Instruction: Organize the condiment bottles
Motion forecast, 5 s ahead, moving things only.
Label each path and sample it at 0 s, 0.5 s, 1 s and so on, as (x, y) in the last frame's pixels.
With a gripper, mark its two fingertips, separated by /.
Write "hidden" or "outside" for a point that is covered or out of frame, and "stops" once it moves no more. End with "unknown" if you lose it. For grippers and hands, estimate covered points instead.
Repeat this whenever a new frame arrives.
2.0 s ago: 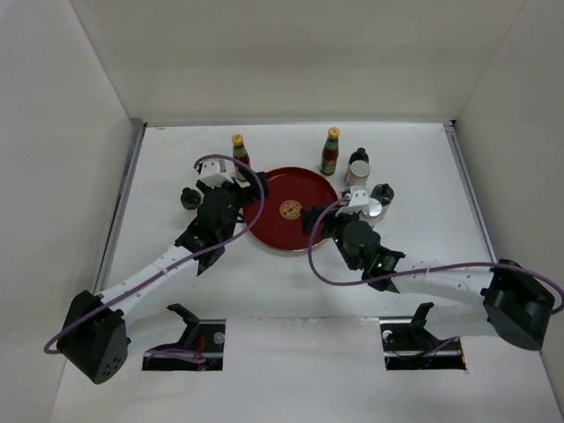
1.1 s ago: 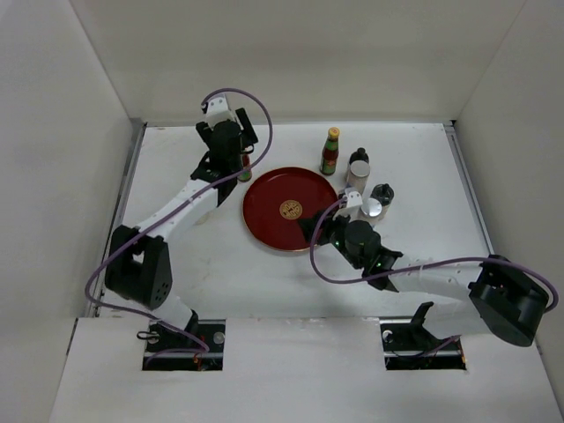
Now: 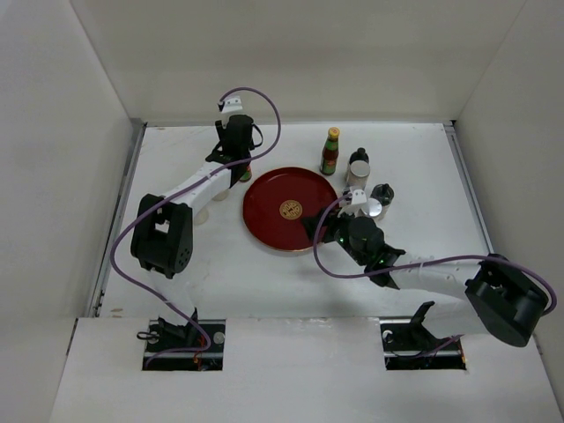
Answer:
yellow-capped sauce bottle: (241, 158) (238, 158) (262, 148) (275, 158) (278, 168) stops
robot's left gripper: (231, 139)/(241, 137) (229, 137)/(240, 136) (252, 122)/(264, 122) (268, 135)/(280, 135) (273, 149)/(284, 149) (260, 155)/(290, 155) (250, 163)/(258, 161) (252, 212)/(257, 211) (258, 213)/(264, 212) stops
robot's right gripper: (301, 218)/(319, 214) (302, 217)/(320, 213) (311, 214)/(328, 212) (319, 208)/(337, 209) (319, 208)/(337, 209) (319, 208)/(338, 208) (324, 207)/(326, 207) (324, 159)/(338, 160) (323, 132)/(344, 132) (323, 137)/(339, 136) (325, 132)/(336, 131)

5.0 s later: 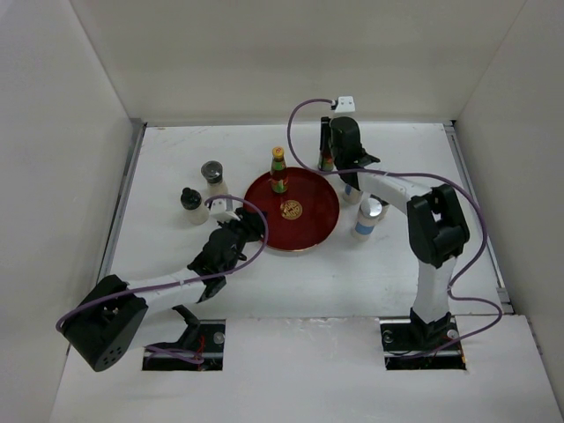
yellow-capped sauce bottle: (328, 149) (320, 154) (309, 162) (303, 167) stops
tall blue-labeled white shaker: (356, 182) (356, 182) (356, 182) (356, 182) (356, 182) (356, 182) (351, 181) (317, 188) (295, 192) stops
robot's right gripper: (325, 132)/(336, 131) (304, 139)/(316, 137) (299, 152)/(310, 150) (292, 147)/(313, 144) (332, 139)/(358, 140) (347, 167)/(374, 169) (346, 166)/(367, 166) (307, 178)/(327, 175) (283, 180)/(308, 174) (335, 177)/(365, 177) (355, 211)/(386, 214)

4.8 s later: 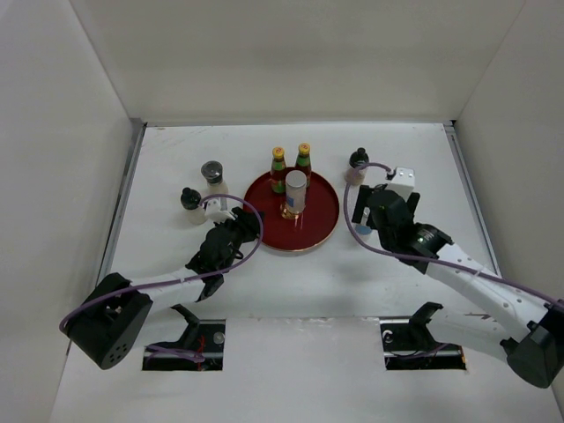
tall blue-labeled white shaker: (367, 219) (367, 219) (347, 184) (322, 179) stops
gray-topped grinder: (214, 180) (214, 180) (214, 180) (214, 180) (214, 180) hidden (214, 180) (214, 180) (214, 180) (232, 168) (259, 178)
robot's left gripper: (254, 214)/(262, 212) (255, 215)/(263, 213) (255, 215)/(263, 213) (255, 215)/(263, 213) (251, 214)/(266, 211) (222, 178)/(244, 167) (196, 168)/(219, 155) (198, 171)/(222, 162) (201, 174)/(222, 168) (209, 162)/(230, 157) (241, 164)/(263, 161)
robot's right gripper: (360, 204)/(392, 209) (356, 206)/(380, 209) (343, 177)/(365, 177) (315, 168)/(335, 167) (309, 164)/(337, 163) (352, 181)/(357, 182) (331, 198)/(354, 202) stops

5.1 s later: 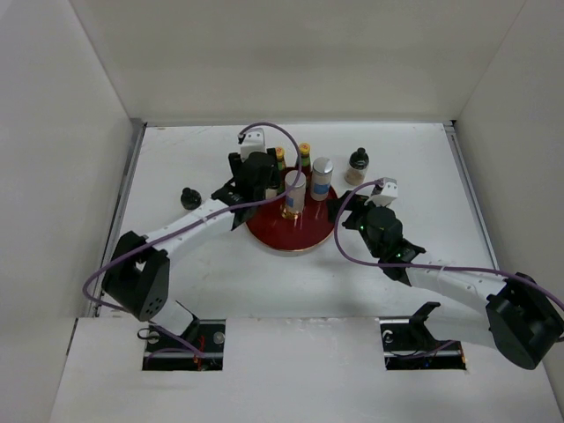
black-capped white spice jar: (194, 205) (194, 205) (194, 205) hidden hidden hidden hidden (254, 209) (259, 215) stops
robot's left gripper: (248, 170)/(269, 168) (251, 179)/(272, 177) (244, 175)/(272, 172) (189, 189)/(216, 179) (178, 203)/(202, 191) (179, 201)/(201, 190) (186, 200)/(204, 192) (237, 198)/(258, 196) (248, 206)/(267, 205) (234, 203)/(265, 199) (222, 210)/(235, 205)
robot's right gripper: (327, 200)/(352, 203) (327, 200)/(352, 203) (327, 200)/(352, 203) (327, 200)/(352, 203) (325, 202)/(350, 205) (325, 202)/(350, 205) (325, 202)/(350, 205) (325, 202)/(350, 204) (325, 202)/(350, 204) (336, 201)/(345, 201) (356, 179)/(383, 186)

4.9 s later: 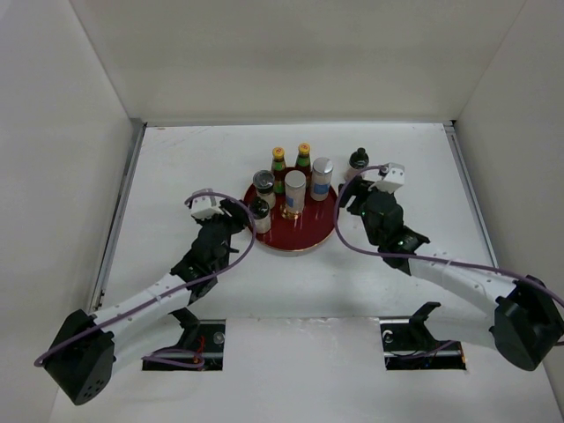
black-capped beige spice jar: hidden (380, 202) (375, 200) (332, 212) (295, 224) (290, 226) stops
black-capped brown spice jar: (357, 167) (357, 167) (357, 167) (357, 167) (357, 167) hidden (357, 167) (357, 167) (357, 167) (355, 174) (329, 197)
robot's left gripper: (224, 205)/(240, 200) (219, 217)/(235, 210) (221, 217)/(237, 210) (217, 216)/(235, 207) (217, 216)/(236, 207) (218, 216)/(236, 207) (218, 216)/(237, 207) (220, 217)/(239, 208) (220, 217)/(239, 208) (219, 216)/(238, 207) (215, 217)/(238, 205)
robot's right gripper: (341, 184)/(363, 189) (372, 186)/(401, 195) (373, 189)/(394, 194) (322, 197)/(343, 196) (283, 214)/(304, 210) (282, 202)/(311, 196) (343, 158)/(372, 163) (344, 152)/(370, 156) (350, 154)/(371, 157) (357, 158)/(376, 162) (318, 187)/(338, 187)

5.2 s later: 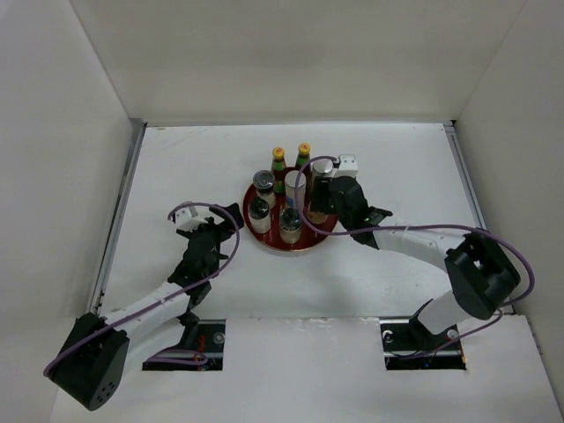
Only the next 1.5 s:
robot's left gripper: (210, 216)/(235, 203) (203, 221)/(227, 205) (198, 222)/(222, 202) (196, 214)/(221, 193)
robot's right gripper: (312, 194)/(331, 193) (307, 190)/(336, 188) (358, 195)/(385, 205) (361, 194)/(385, 207)

